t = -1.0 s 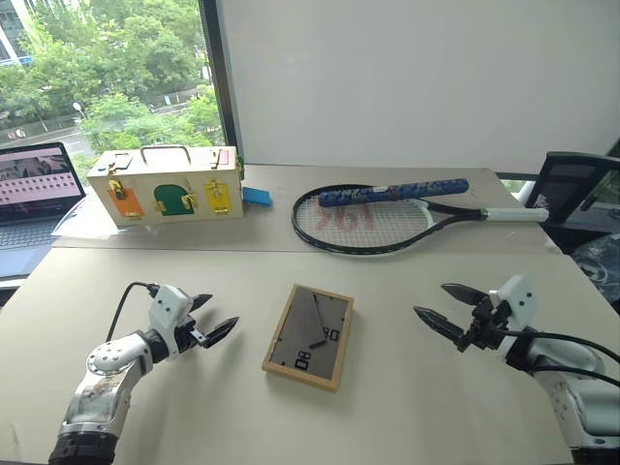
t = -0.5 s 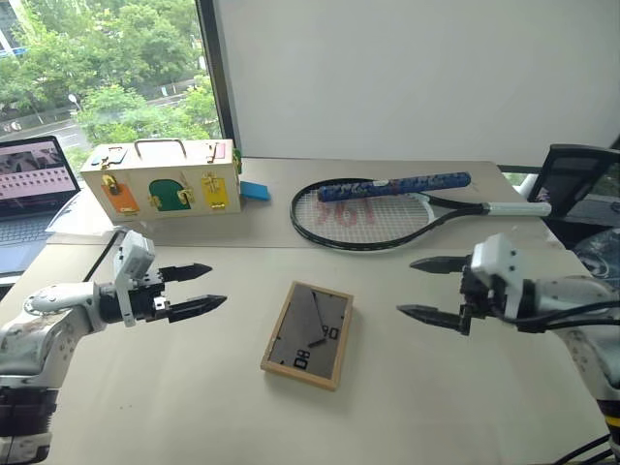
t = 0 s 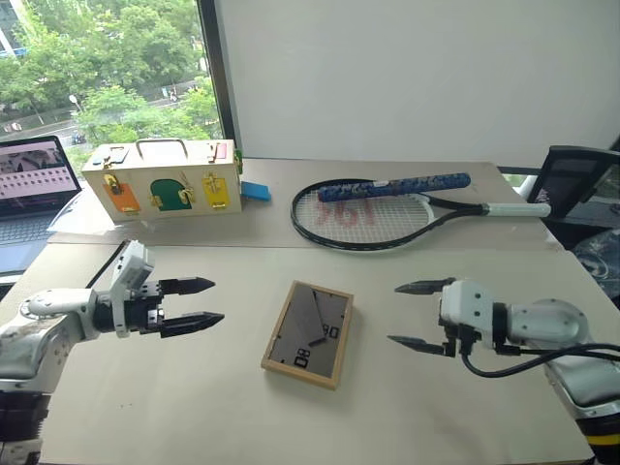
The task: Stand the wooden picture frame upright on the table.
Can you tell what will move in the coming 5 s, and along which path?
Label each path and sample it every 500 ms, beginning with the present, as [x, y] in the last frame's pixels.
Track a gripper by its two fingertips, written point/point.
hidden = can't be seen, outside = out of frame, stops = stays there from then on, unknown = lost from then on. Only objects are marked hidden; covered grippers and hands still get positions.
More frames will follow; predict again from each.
wooden picture frame: [309, 334] [309, 334] [319, 335] [317, 332] [317, 332] [317, 332] [317, 332] [312, 327] [315, 289] [327, 272] [333, 276]
left gripper: [225, 316]/[216, 284] [251, 315]/[249, 309] [281, 342]/[280, 338] [271, 339]/[267, 334] [249, 312]/[236, 303] [255, 329]/[248, 326] [299, 332]/[293, 335] [309, 332]/[302, 338] [307, 299]/[300, 305] [316, 285]/[308, 290] [322, 287]/[314, 293]
right gripper: [387, 336]/[394, 290] [402, 330]/[405, 325] [356, 332]/[358, 328] [356, 327]/[359, 323] [373, 320]/[377, 317] [366, 333]/[370, 331] [355, 340]/[357, 336] [347, 342]/[349, 337] [377, 308]/[381, 307] [373, 285]/[382, 277] [346, 295]/[364, 265]

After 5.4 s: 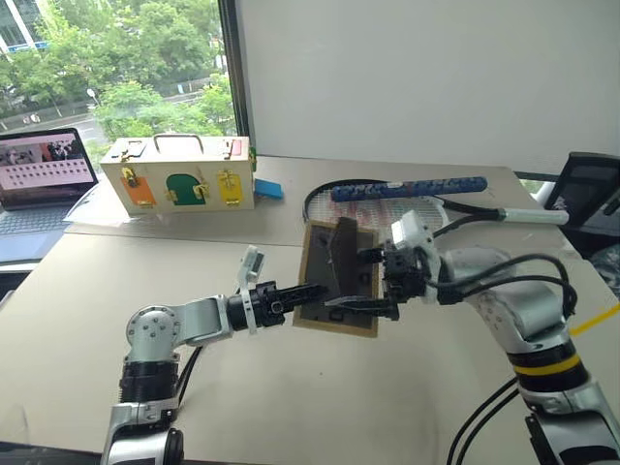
wooden picture frame: [338, 278] [330, 278] [328, 287] [322, 287] [335, 300] [333, 298] [342, 264] [344, 230] [339, 244] [336, 267] [328, 276]
left gripper: [327, 289]/[320, 295] [320, 288]/[313, 293] [319, 295]/[311, 299] [314, 295]/[306, 300] [325, 306]/[317, 309] [330, 301]/[321, 307] [269, 282]/[257, 278] [262, 290]/[244, 266] [257, 295]/[239, 263] stops
right gripper: [325, 303]/[351, 256] [351, 281]/[354, 268] [370, 245]/[364, 276] [364, 243]/[357, 275] [357, 251]/[361, 284] [356, 259]/[359, 276] [361, 255]/[361, 267] [348, 262]/[352, 260] [339, 283]/[345, 278] [335, 306]/[341, 301] [331, 320]/[338, 310]

